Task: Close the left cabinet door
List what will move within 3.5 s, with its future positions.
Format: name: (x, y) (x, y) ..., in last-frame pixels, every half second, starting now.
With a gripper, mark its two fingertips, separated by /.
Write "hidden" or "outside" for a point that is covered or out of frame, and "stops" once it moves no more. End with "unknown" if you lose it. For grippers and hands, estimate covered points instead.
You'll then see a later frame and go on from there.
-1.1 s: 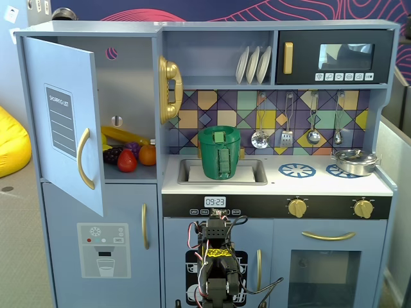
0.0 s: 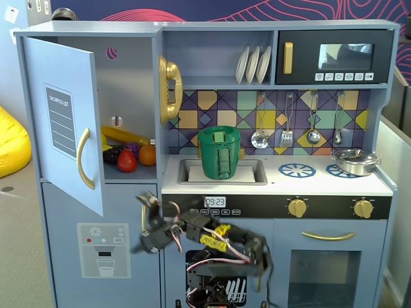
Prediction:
blue cabinet door with shopping list: (64, 119) (64, 119) (64, 119) (68, 118) (87, 113) (92, 108) stops
black robot gripper: (131, 251)/(139, 239) (103, 241)/(110, 230) (75, 231)/(80, 222) (61, 218)/(65, 210) (105, 194)/(108, 184) (125, 182)/(132, 175) (182, 211)/(184, 203) (216, 228)/(216, 219)

